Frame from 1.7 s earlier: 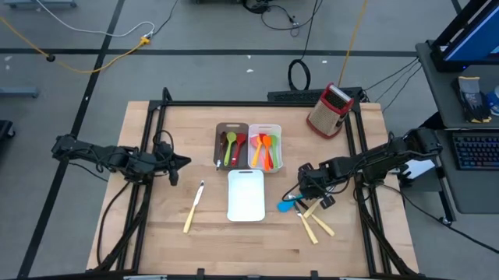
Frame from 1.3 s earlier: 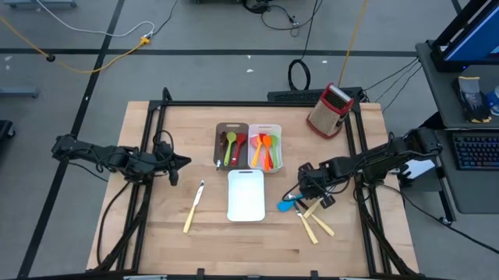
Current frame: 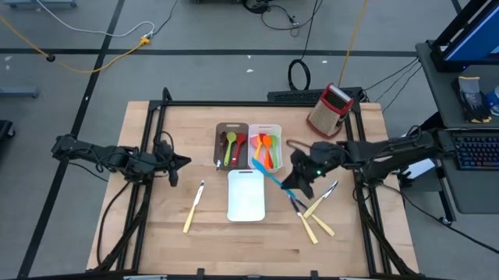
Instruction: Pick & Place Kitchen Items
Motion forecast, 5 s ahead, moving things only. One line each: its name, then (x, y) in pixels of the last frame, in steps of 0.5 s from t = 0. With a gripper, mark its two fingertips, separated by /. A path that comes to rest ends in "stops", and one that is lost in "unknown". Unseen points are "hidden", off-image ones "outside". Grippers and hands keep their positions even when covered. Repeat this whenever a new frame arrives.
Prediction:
blue plastic spoon: (274, 178) (270, 156) (267, 149) (264, 150) (262, 151) stops
robot's right gripper: (282, 187)/(282, 186) (274, 162)/(275, 162) (269, 155)/(270, 156) (264, 154)/(266, 155) (264, 150)/(266, 153) (262, 148)/(266, 152) (264, 147)/(267, 151) (295, 168)/(299, 171) (320, 185)/(324, 185) (321, 190)/(326, 190) (319, 196)/(328, 199)

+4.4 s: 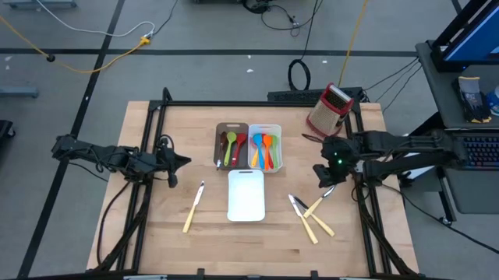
robot's left gripper: (191, 159)/(192, 160) (191, 159)/(192, 160) (191, 156)/(191, 158) (192, 158)/(192, 160) (198, 170)/(197, 172) (198, 178)/(198, 180) stops
robot's right gripper: (320, 187)/(324, 187) (321, 196)/(329, 198) (312, 198)/(322, 202) (310, 203)/(320, 207) (309, 200)/(319, 204) (311, 200)/(321, 204) (314, 202)/(323, 206) (312, 200)/(322, 205) (312, 201)/(321, 205) (318, 200)/(320, 201) (312, 198)/(314, 199)

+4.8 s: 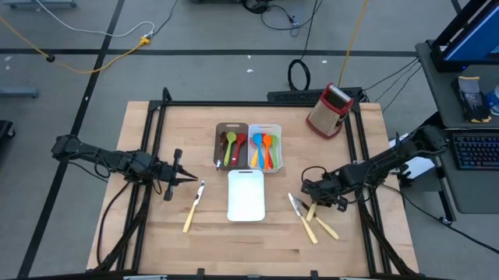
knife with cream handle: (317, 198) (313, 191) (302, 185) (289, 183) (277, 181) (259, 189) (252, 197) (252, 203) (253, 208) (254, 204) (252, 202)
robot's right gripper: (315, 199)/(316, 200) (310, 195)/(311, 196) (297, 190)/(299, 191) (288, 184)/(289, 185) (277, 179)/(278, 180) (258, 183)/(258, 184) (244, 202)/(245, 203) (248, 213)/(250, 215) (251, 211)/(253, 212) (252, 203)/(253, 204) (248, 206)/(249, 208)

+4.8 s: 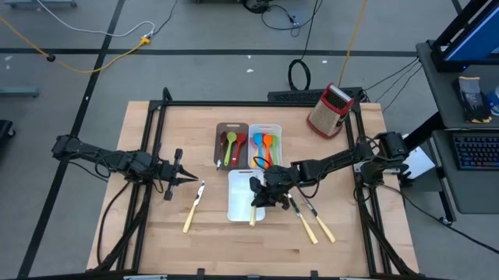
knife with cream handle: (254, 202) (249, 201) (243, 199) stops
robot's right gripper: (252, 205)/(254, 206) (247, 205)/(249, 207) (245, 205)/(249, 208) (252, 216)/(253, 217) (293, 232)/(293, 232) (314, 237)/(317, 237) (321, 239)/(329, 238) (326, 235)/(335, 234) (325, 232)/(335, 231) (328, 232)/(335, 232) (327, 232)/(330, 232)

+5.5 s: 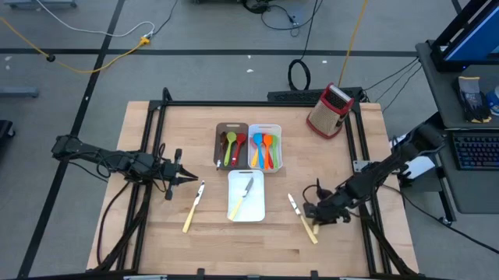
knife with cream handle: (317, 207) (304, 193) (287, 181) (267, 188) (255, 201) (251, 208) (249, 211) (251, 205) (251, 201) (248, 200) (246, 199)
robot's right gripper: (314, 225)/(317, 225) (298, 209)/(301, 210) (279, 194)/(280, 195) (262, 203)/(263, 205) (251, 213)/(253, 215) (249, 222)/(250, 224) (245, 228)/(247, 231) (245, 220)/(247, 222) (247, 212)/(250, 214) stops

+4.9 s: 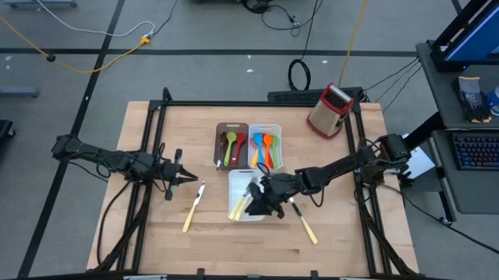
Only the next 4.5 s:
robot's left gripper: (198, 179)/(198, 180) (199, 175)/(198, 176) (198, 167)/(198, 168) (210, 173)/(210, 174) (211, 192)/(212, 193) (206, 217)/(207, 218) (197, 219)/(198, 220) (198, 217)/(199, 217) stops
robot's right gripper: (246, 212)/(249, 214) (256, 189)/(257, 190) (280, 177)/(280, 177) (297, 177)/(297, 177) (302, 181)/(302, 181) (304, 175)/(304, 175) (308, 170)/(308, 170) (320, 162)/(320, 162) (316, 162)/(316, 162) (312, 164)/(312, 164)

